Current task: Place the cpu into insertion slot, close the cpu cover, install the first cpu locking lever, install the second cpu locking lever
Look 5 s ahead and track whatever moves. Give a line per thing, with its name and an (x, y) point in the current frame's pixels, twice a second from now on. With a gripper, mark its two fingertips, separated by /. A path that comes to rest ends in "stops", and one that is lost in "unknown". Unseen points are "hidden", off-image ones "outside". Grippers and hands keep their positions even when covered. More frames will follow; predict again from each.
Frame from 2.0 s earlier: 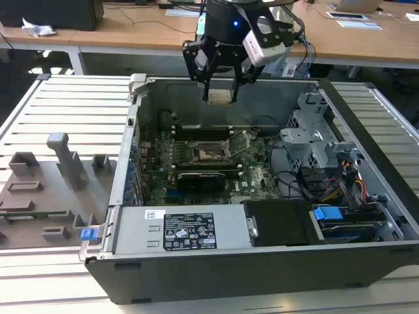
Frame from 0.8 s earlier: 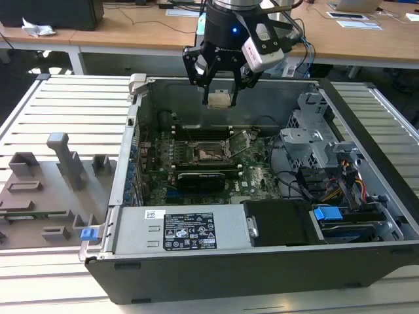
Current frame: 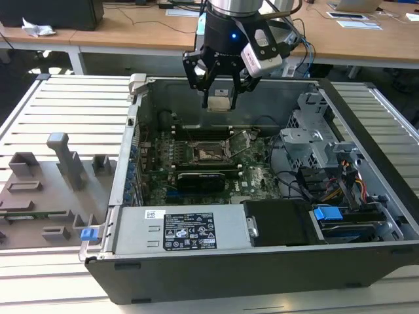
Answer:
silver CPU chip: (219, 104) (219, 105) (218, 108) (218, 110) (218, 112) (218, 115) (217, 118) (217, 122) (216, 125) (216, 128) (216, 131)
gripper: (230, 108)/(207, 107) (230, 109)/(207, 108) (229, 111)/(206, 110) (229, 113)/(206, 112) (229, 116)/(206, 115) (228, 118)/(206, 117) (227, 123)/(206, 122) (227, 126)/(205, 125) (227, 128)/(205, 127) (226, 131)/(205, 130) (226, 133)/(205, 132)

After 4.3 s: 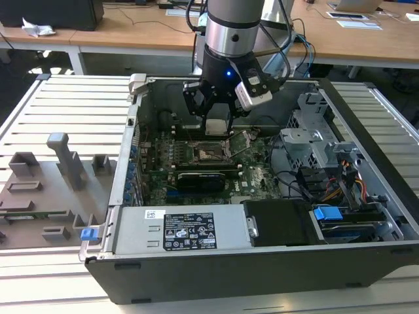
silver CPU chip: (216, 127) (216, 130) (215, 132) (215, 135) (215, 138) (215, 139) (214, 142) (214, 144) (213, 145) stops
gripper: (226, 130)/(205, 129) (226, 132)/(205, 131) (226, 134)/(205, 133) (225, 137)/(204, 137) (225, 140)/(204, 139) (224, 143)/(204, 142) (224, 145)/(204, 145) (224, 147)/(204, 146) (223, 148)/(204, 148) stops

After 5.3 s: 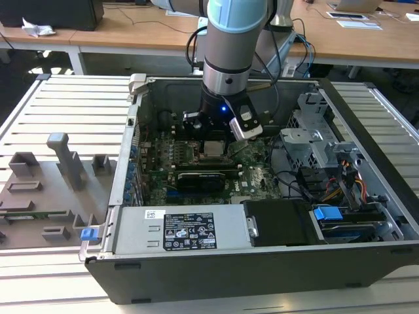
gripper: (223, 152)/(203, 151) (223, 152)/(203, 151) (224, 153)/(204, 150) (224, 154)/(205, 150) (225, 154)/(206, 149) (225, 155)/(207, 149) (225, 157)/(208, 149) stops

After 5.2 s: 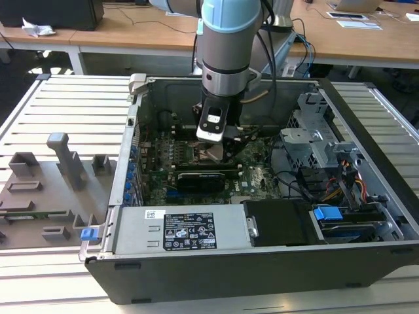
silver CPU chip: (216, 152) (216, 152) (217, 152) (217, 152) (217, 152) (217, 151) (217, 147) (216, 143) (216, 139) stops
gripper: (225, 160)/(211, 149) (225, 161)/(212, 149) (225, 162)/(213, 150) (224, 162)/(213, 150) (224, 162)/(213, 150) (225, 159)/(214, 146) (226, 157)/(214, 145) (225, 153)/(214, 141) (224, 147)/(213, 136) stops

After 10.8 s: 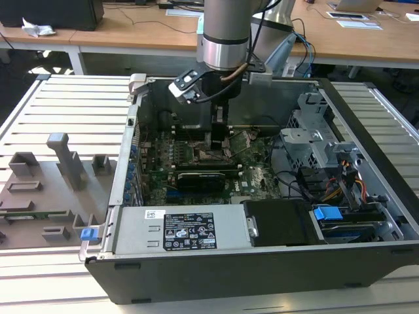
silver CPU chip: (216, 140) (216, 140) (216, 140) (216, 139) (216, 140) (214, 142) (213, 144) (212, 145) (212, 147) (211, 148) (210, 150)
gripper: (216, 149)/(216, 136) (219, 149)/(215, 136) (221, 148)/(215, 136) (222, 148)/(214, 136) (221, 149)/(214, 137) (219, 149)/(212, 137) (218, 152)/(211, 140) (215, 153)/(209, 141) stops

